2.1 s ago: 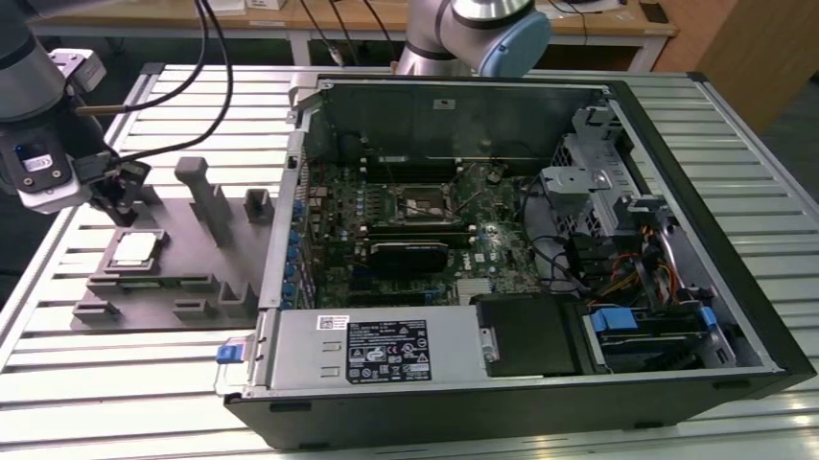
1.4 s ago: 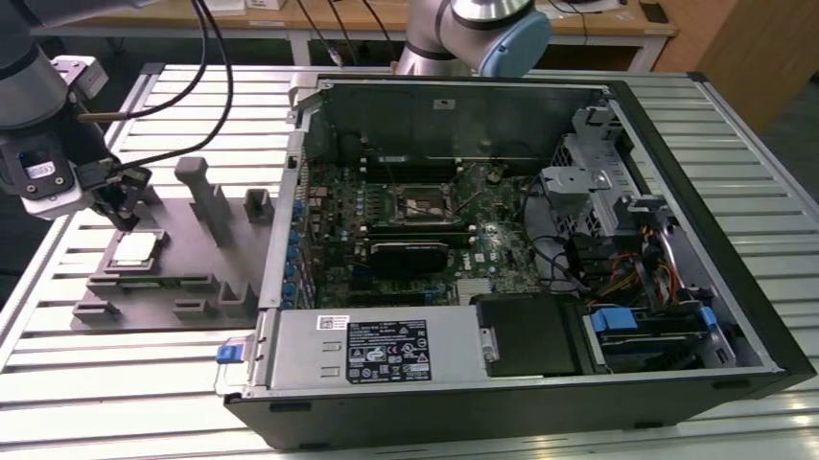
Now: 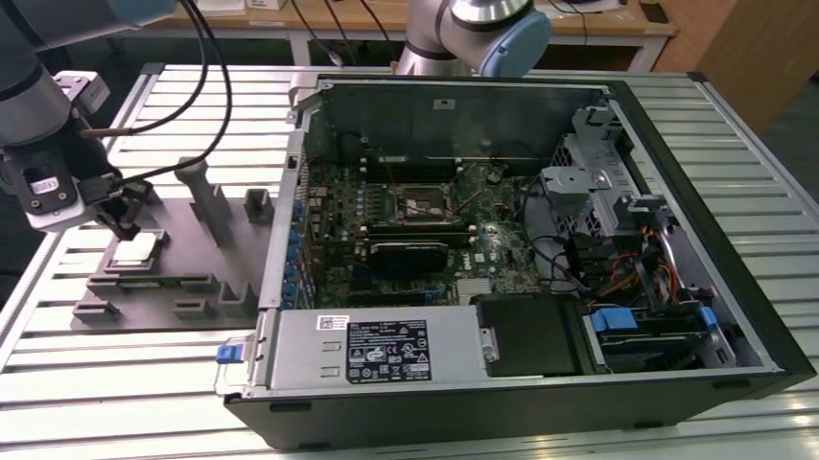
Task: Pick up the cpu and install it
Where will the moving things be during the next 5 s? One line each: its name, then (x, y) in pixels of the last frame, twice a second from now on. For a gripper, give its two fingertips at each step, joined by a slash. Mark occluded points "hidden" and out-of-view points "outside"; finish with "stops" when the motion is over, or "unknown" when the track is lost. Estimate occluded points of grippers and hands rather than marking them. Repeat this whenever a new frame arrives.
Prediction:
gripper: (133, 234)/(132, 234) (133, 237)/(132, 237) (135, 241)/(134, 241) (136, 242)/(135, 242) (136, 242)/(135, 242) (143, 242)/(128, 242) (149, 242)/(121, 241) (155, 241)/(113, 239) (154, 245)/(112, 243) stops

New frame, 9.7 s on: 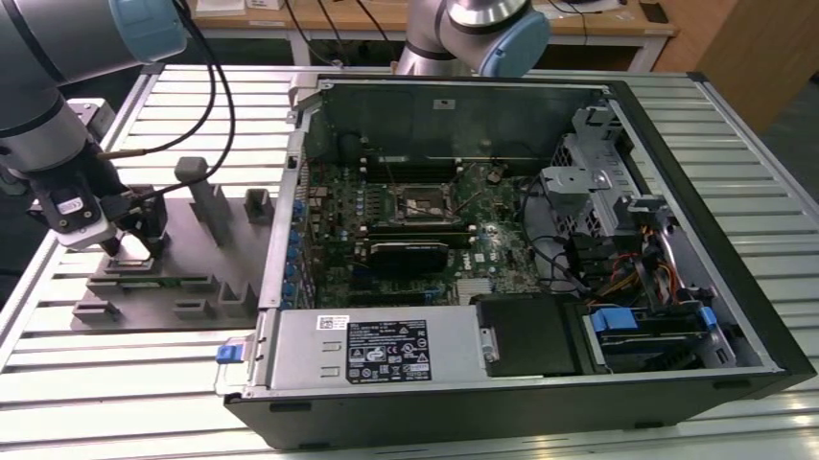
silver square CPU: (134, 248) (133, 247) (131, 245) (128, 241) (125, 238) (121, 233) (117, 229) (113, 224) (109, 219) (105, 215) (101, 210)
gripper: (157, 249)/(122, 250) (157, 249)/(122, 249) (155, 246)/(120, 247) (153, 244)/(118, 244) (151, 240)/(115, 241) (148, 237)/(112, 238) (145, 233)/(109, 233) (142, 228)/(105, 229) (138, 222)/(100, 223) (134, 216)/(95, 217) (130, 211)/(91, 212)

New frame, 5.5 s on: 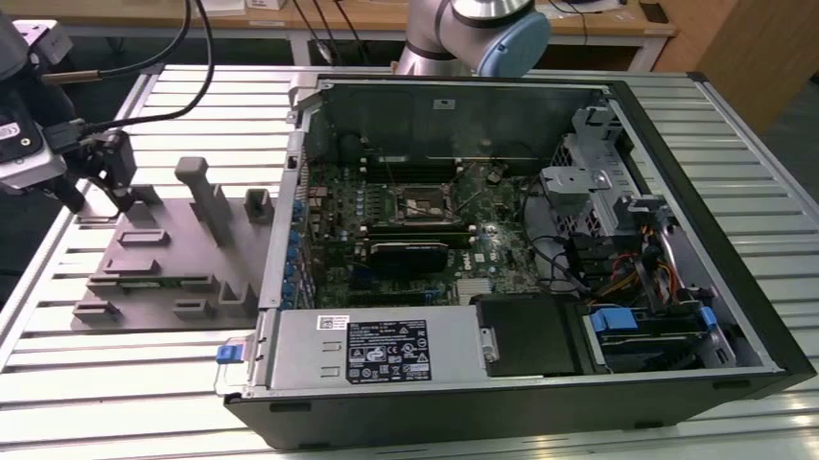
silver square CPU: (97, 206) (94, 201) (91, 195) (87, 191) (83, 186) (79, 181) (75, 177) (71, 172) (68, 166) (64, 161) (60, 156)
gripper: (127, 206)/(87, 207) (124, 201)/(84, 202) (121, 196)/(80, 197) (118, 192)/(77, 193) (115, 187)/(73, 188) (112, 182)/(70, 184) (108, 177)/(66, 178) (105, 172)/(62, 173) (102, 167)/(58, 169) (98, 162)/(54, 163) (95, 157)/(50, 158)

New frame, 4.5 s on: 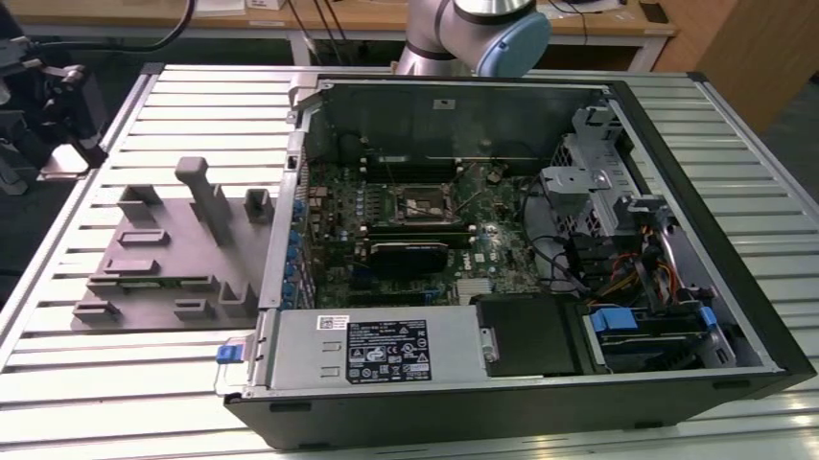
silver square CPU: (64, 161) (60, 156) (56, 151) (51, 146) (47, 139) (43, 133) (38, 126) (34, 120) (29, 113) (23, 105) (18, 97)
gripper: (98, 162)/(54, 163) (95, 157)/(50, 158) (92, 151)/(46, 153) (88, 145)/(42, 147) (85, 140)/(38, 141) (81, 134)/(34, 135) (77, 126)/(29, 129) (72, 119)/(24, 122) (68, 112)/(19, 114) (63, 105)/(14, 107) (59, 97)/(8, 99)

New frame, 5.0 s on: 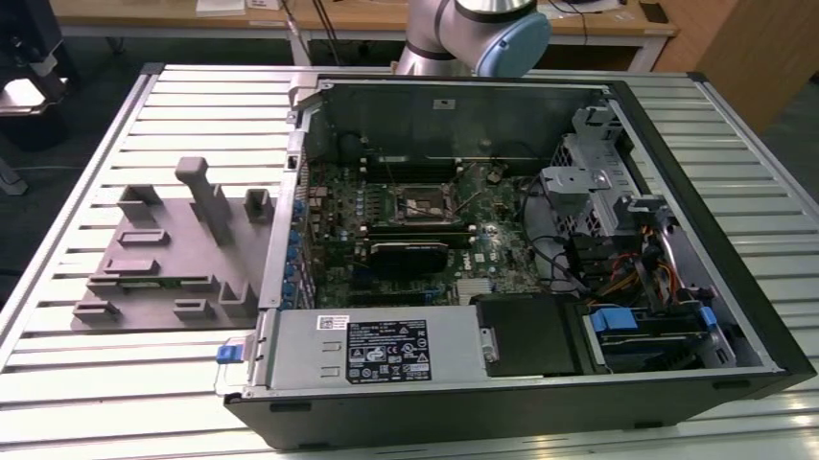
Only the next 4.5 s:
silver square CPU: (18, 97) (14, 90) (10, 82) (6, 75) (3, 68) (13, 68) (23, 69) (39, 70) (61, 70) (82, 71)
gripper: (59, 97)/(8, 99) (54, 89)/(3, 91) (49, 80)/outside (43, 70)/outside (42, 68)/outside (45, 68)/outside (60, 70)/(8, 73) (80, 70)/(27, 73) (100, 71)/(47, 74) (120, 72)/(68, 74)

